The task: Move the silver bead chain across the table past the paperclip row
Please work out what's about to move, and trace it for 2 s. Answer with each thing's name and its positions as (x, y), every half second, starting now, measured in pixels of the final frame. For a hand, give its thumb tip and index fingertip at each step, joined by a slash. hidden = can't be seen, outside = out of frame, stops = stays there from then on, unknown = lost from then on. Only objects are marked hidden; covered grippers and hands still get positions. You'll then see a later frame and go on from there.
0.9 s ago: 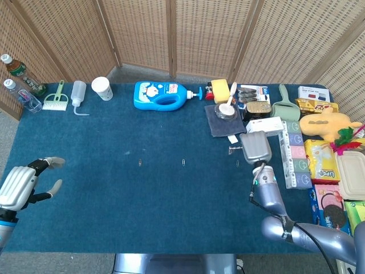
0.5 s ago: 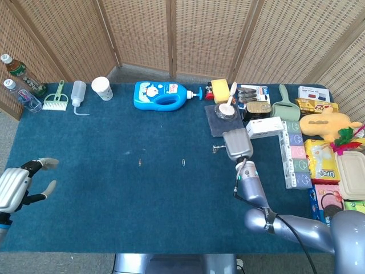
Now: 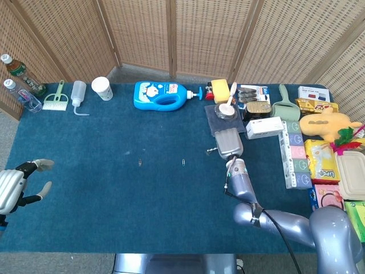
left robot hand: (50, 183)/(54, 163) (51, 184)/(55, 164) (49, 189)/(51, 170) (40, 200)/(42, 183) (43, 207)/(44, 190)
right robot hand: (220, 148)/(221, 143) (225, 147)/(220, 125) (243, 142)/(241, 123) (276, 171)/(275, 155) (293, 189)/(294, 174)

